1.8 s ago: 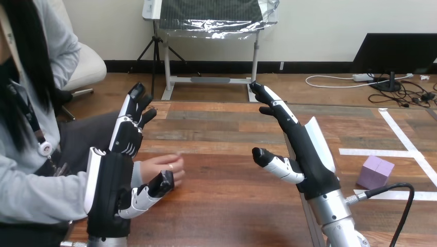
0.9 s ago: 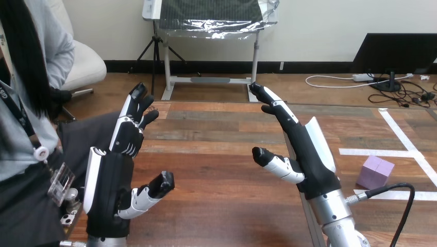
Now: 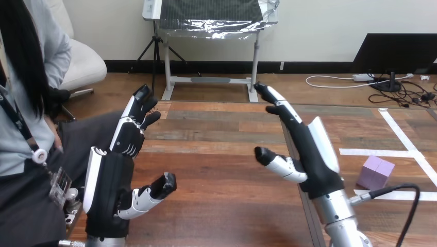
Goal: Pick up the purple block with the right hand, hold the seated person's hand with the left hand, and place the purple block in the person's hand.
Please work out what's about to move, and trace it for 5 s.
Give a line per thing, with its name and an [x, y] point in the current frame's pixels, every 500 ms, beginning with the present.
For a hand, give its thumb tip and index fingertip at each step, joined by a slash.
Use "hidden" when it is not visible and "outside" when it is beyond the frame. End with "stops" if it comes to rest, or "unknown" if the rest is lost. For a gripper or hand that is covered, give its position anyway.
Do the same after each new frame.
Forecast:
left robot hand: [171, 176]/[146, 86] [169, 175]/[145, 86] [165, 174]/[139, 85] [165, 173]/[139, 85] [162, 172]/[137, 84] [162, 173]/[138, 84] [162, 173]/[137, 84] [161, 173]/[136, 84] [161, 173]/[135, 84] [158, 172]/[133, 81] [157, 171]/[131, 78]
right robot hand: [257, 151]/[256, 85] [269, 140]/[274, 72] [292, 105]/[306, 37] [305, 93]/[329, 29] [320, 92]/[353, 40] [327, 97]/[367, 50] [329, 107]/[368, 66] [329, 118]/[365, 82] [330, 128]/[366, 96] [332, 138]/[367, 108] [333, 145]/[367, 115]
person's hand: outside [41, 199]/[49, 210] [154, 159]/[158, 167] [183, 157]/[183, 166] [187, 157]/[185, 167] stops

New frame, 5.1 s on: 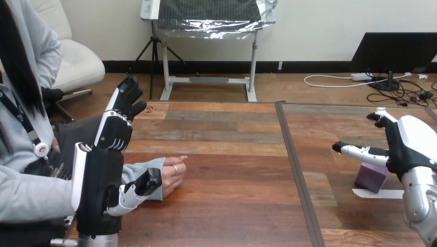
purple block: [374, 173] [374, 173] [374, 173] [374, 173] [374, 173] [373, 175] [368, 181] [364, 181] [359, 178] [352, 170] [343, 160]
left robot hand: [156, 171]/[131, 77] [154, 173]/[129, 77] [153, 176]/[127, 81] [151, 177]/[124, 79] [146, 178]/[120, 76] [142, 182]/[116, 75] [137, 186]/[113, 75] [135, 187]/[111, 75] [135, 186]/[113, 76] [144, 182]/[122, 80] [158, 177]/[133, 85]
right robot hand: [333, 146]/[367, 116] [332, 153]/[366, 125] [331, 162]/[364, 135] [331, 171]/[362, 144] [328, 177]/[358, 151] [332, 177]/[357, 158] [338, 170]/[357, 166] [338, 158]/[354, 163] [338, 147]/[351, 157] [335, 136]/[346, 147] [328, 126]/[339, 136]

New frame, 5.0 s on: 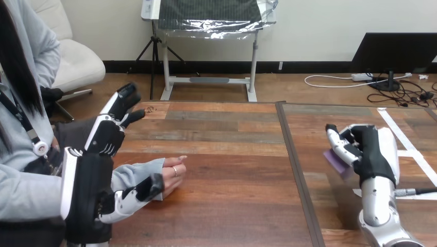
purple block: [343, 160] [341, 155] [340, 155] [338, 151] [335, 147] [331, 145] [330, 141] [329, 139] [328, 137] [326, 136] [325, 134]
left robot hand: [158, 177]/[133, 85] [165, 172]/[134, 90] [185, 176]/[148, 100] [181, 186]/[150, 114] [176, 197]/[152, 128] [170, 212]/[155, 145] [166, 217]/[159, 150] [161, 215]/[157, 153] [156, 214]/[155, 156] [151, 212]/[153, 158] [146, 210]/[152, 161]
right robot hand: [328, 126]/[339, 136] [328, 119]/[337, 130] [326, 119]/[336, 130] [328, 114]/[332, 129] [330, 108]/[328, 128] [330, 106]/[326, 126] [332, 102]/[325, 122] [332, 100]/[325, 120] [332, 98]/[324, 119] [332, 97]/[324, 117] [333, 95]/[323, 115]
person's hand: [186, 157]/[185, 168] [187, 163]/[186, 174] [193, 169]/[188, 179] [195, 172]/[190, 182] [198, 175]/[192, 184] [199, 174]/[194, 184] [200, 173]/[195, 183] [201, 174]/[195, 184] [201, 175]/[195, 185] stops

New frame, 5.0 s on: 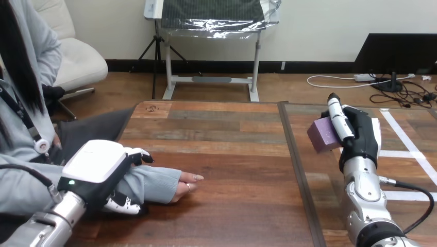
purple block: [325, 134] [322, 130] [322, 128] [320, 128] [311, 133] [302, 137] [293, 142] [282, 146] [267, 148] [256, 150] [253, 152]
left robot hand: [146, 210]/[152, 161] [141, 205]/[144, 164] [139, 202]/[138, 166] [140, 199]/[138, 164] [143, 198]/[139, 163] [146, 197]/[141, 162] [150, 196]/[144, 161] [156, 194]/[150, 159] [166, 192]/[158, 154] [173, 191]/[166, 151] [178, 190]/[170, 149]
right robot hand: [333, 95]/[323, 115] [330, 90]/[320, 111] [329, 87]/[319, 108] [325, 88]/[316, 109] [314, 93]/[307, 114] [302, 97]/[297, 118] [291, 101]/[288, 123] [278, 105]/[276, 127] [262, 108]/[260, 130] [250, 111]/[249, 132] [246, 112]/[245, 134]
person's hand: [203, 177]/[196, 186] [203, 179]/[196, 187] [204, 179]/[197, 187] [205, 176]/[198, 185] [206, 174]/[200, 184] [206, 171]/[205, 184] [207, 165]/[216, 188] [211, 160]/[227, 190] [221, 157]/[238, 190] [225, 145]/[246, 183] [227, 136]/[252, 175]

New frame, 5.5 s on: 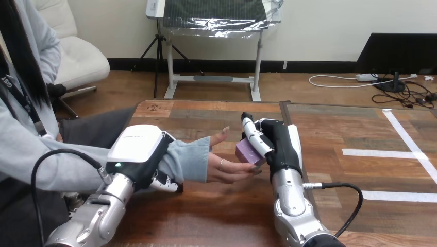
purple block: [251, 153] [249, 156] [246, 159] [245, 159] [242, 156] [241, 154] [240, 152] [240, 151] [242, 142] [243, 133] [239, 129]
left robot hand: [182, 188]/[174, 147] [185, 188]/[178, 147] [187, 190]/[179, 148] [186, 191]/[179, 149] [185, 189]/[178, 147] [186, 188]/[179, 145] [188, 186]/[181, 143] [189, 184]/[182, 141] [197, 177]/[191, 134] [205, 164]/[189, 113] [206, 145]/[175, 86]
right robot hand: [244, 114]/[244, 135] [242, 118]/[242, 139] [240, 122]/[240, 142] [237, 122]/[239, 142] [235, 118]/[236, 138] [233, 115]/[233, 135] [232, 113]/[231, 132] [231, 110]/[229, 130] [230, 105]/[232, 119] [227, 103]/[233, 107] [226, 105]/[234, 97]
person's hand: [228, 128]/[257, 166] [235, 134]/[257, 170] [240, 141]/[256, 173] [239, 144]/[256, 173] [234, 145]/[253, 169] [233, 143]/[251, 167] [232, 140]/[250, 165] [231, 136]/[249, 164] [233, 128]/[248, 158] [231, 119]/[246, 150] [228, 116]/[244, 145]

